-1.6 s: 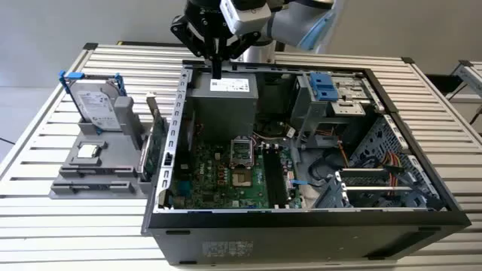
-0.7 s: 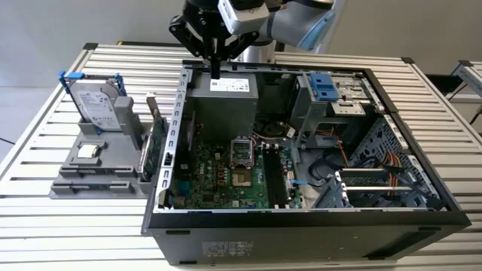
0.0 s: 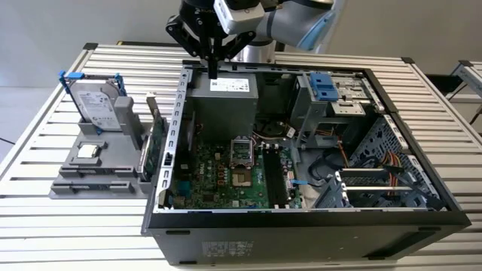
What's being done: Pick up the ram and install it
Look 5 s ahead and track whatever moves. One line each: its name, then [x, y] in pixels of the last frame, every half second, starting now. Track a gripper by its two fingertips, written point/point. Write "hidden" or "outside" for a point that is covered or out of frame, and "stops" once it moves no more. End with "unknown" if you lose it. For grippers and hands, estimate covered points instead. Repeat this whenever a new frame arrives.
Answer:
gripper: [214, 76]/[214, 76] [214, 76]/[214, 76] [213, 76]/[213, 76] [211, 76]/[211, 76] [208, 76]/[208, 76] [205, 76]/[205, 76] [201, 76]/[201, 76] [198, 76]/[198, 76] [195, 76]/[195, 76] [192, 76]/[192, 76] [188, 76]/[188, 76]

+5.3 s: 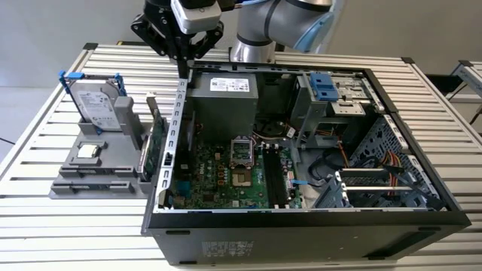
gripper: [186, 76]/[186, 76] [182, 76]/[182, 76] [179, 75]/[179, 75] [175, 75]/[175, 75] [171, 75]/[171, 75] [166, 75]/[166, 75] [162, 75]/[162, 75] [158, 75]/[158, 75] [155, 75]/[155, 75] [152, 75]/[152, 75] [149, 75]/[149, 75]

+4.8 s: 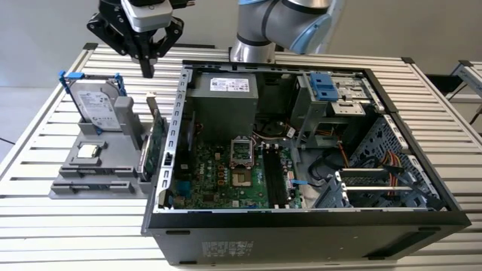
gripper: [150, 75]/[150, 75] [148, 75]/[148, 75] [145, 75]/[145, 75] [143, 75]/[143, 75] [141, 75]/[141, 75] [139, 75]/[139, 75] [136, 75]/[136, 75] [134, 74]/[134, 74] [133, 74]/[133, 74] [131, 74]/[131, 74] [128, 74]/[128, 74]

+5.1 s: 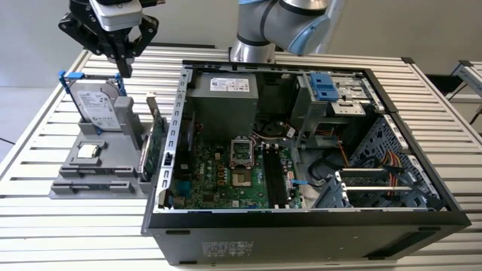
gripper: [128, 74]/[128, 74] [124, 74]/[124, 74] [120, 74]/[120, 74] [116, 74]/[116, 74] [112, 74]/[112, 74] [108, 74]/[108, 74] [103, 74]/[103, 74] [99, 74]/[99, 74] [95, 74]/[95, 74] [91, 74]/[91, 74] [87, 74]/[87, 74]

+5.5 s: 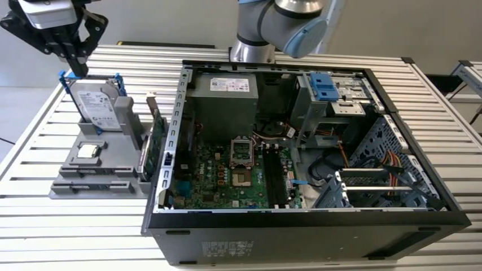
gripper: [82, 74]/[82, 74] [78, 74]/[78, 74] [75, 74]/[75, 74] [73, 74]/[73, 74] [71, 73]/[71, 73] [69, 73]/[69, 73] [69, 73]/[69, 73] [68, 74]/[68, 74] [67, 76]/[67, 76] [65, 78]/[65, 78] [64, 80]/[64, 80]

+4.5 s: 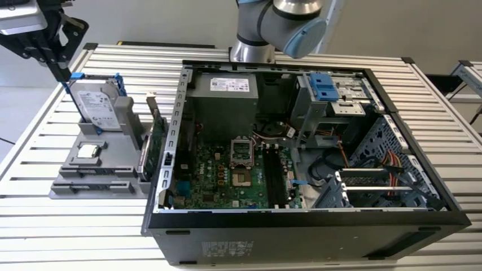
gripper: [65, 78]/[65, 78] [64, 80]/[64, 80] [63, 82]/[63, 82] [61, 84]/[61, 84] [60, 86]/[60, 86] [58, 89]/[58, 89] [57, 91]/[57, 91] [55, 93]/[55, 93] [54, 95]/[54, 95] [53, 98]/[53, 98] [51, 100]/[51, 100]

